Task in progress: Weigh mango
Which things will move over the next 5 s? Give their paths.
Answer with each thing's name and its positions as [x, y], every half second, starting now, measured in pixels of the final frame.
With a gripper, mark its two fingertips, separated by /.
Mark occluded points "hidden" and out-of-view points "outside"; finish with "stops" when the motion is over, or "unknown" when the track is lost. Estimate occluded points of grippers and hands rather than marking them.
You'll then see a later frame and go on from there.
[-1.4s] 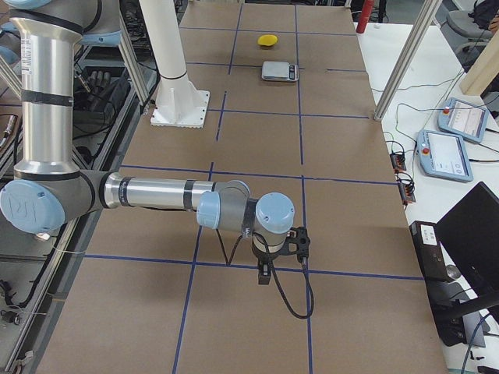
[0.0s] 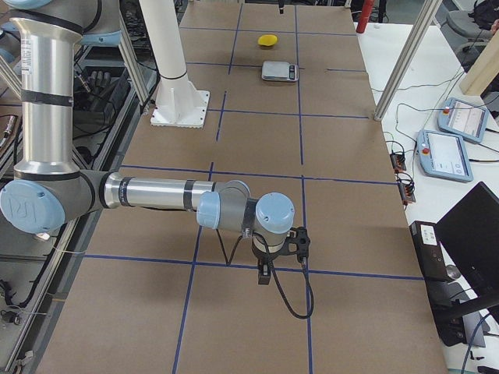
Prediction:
yellow mango: [267, 41] [267, 41] [267, 41] [267, 39] [266, 36] [274, 38] [282, 40] [285, 46] [282, 57] stops
robot's left gripper: [280, 12]/[281, 18] [272, 32]/[273, 38] [268, 40]/[269, 46] [266, 43]/[266, 49] [264, 42]/[265, 46] [264, 34]/[265, 37] [280, 36]/[281, 40] [282, 53]/[282, 58] [278, 62]/[279, 68] [279, 64]/[279, 70] [283, 55]/[283, 64]

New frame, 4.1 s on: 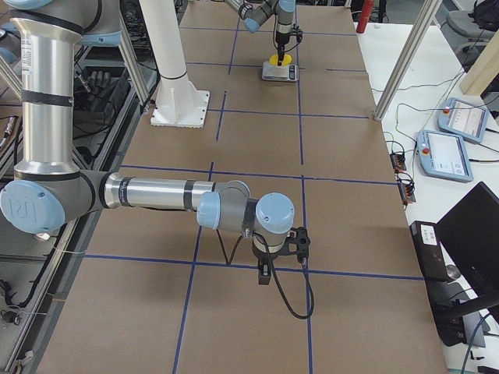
robot's left gripper: [278, 63]/[279, 69] [279, 63]/[279, 70] [286, 48]/[287, 57] [296, 16]/[296, 25] outside/[293, 2] outside outside/[279, 2] stops

